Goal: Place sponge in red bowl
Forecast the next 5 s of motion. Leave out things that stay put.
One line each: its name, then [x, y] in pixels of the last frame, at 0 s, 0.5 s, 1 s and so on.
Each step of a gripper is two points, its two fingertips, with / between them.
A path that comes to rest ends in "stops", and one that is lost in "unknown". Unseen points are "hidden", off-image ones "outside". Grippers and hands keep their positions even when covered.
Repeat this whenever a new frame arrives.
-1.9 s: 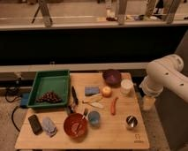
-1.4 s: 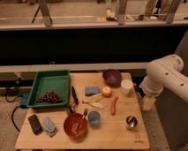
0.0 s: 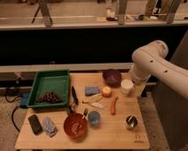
robot's right gripper: [136, 96]/[128, 76] [131, 92]/[122, 73] [128, 90]/[118, 71] [127, 88]/[115, 70] [125, 86]/[113, 69] [123, 85]/[109, 69] [120, 84]/[106, 69] [118, 84]/[103, 69] [116, 83]/[101, 70] [114, 84]/[98, 71] [111, 84]/[95, 73]

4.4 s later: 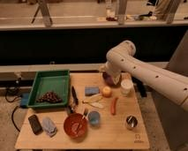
robot's right gripper: [115, 83]/[99, 71] [111, 84]/[95, 73] [109, 85]/[92, 75] [107, 86]/[90, 77] [105, 88]/[88, 79] [103, 89]/[86, 82] [102, 91]/[85, 84] [101, 93]/[85, 86] [101, 94]/[85, 87] stops

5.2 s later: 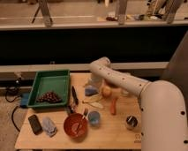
robot's right gripper: [99, 94]/[83, 88] [98, 92]/[82, 86] [98, 90]/[82, 86] [99, 90]/[83, 87] [99, 91]/[83, 89] [99, 92]/[83, 90] [96, 92]/[87, 91] [93, 92]/[91, 92] [93, 90]/[91, 90] [95, 91]/[91, 90] [99, 90]/[89, 89]

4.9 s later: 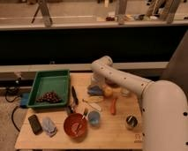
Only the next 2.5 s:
blue sponge: [95, 91] [96, 91] [94, 92] [93, 94] [91, 97] [89, 99]
robot's right gripper: [99, 91]/[89, 89] [98, 91]/[90, 91] [94, 91]/[92, 91] [92, 93]/[90, 93] [90, 95]/[88, 95] [88, 98]/[86, 98]

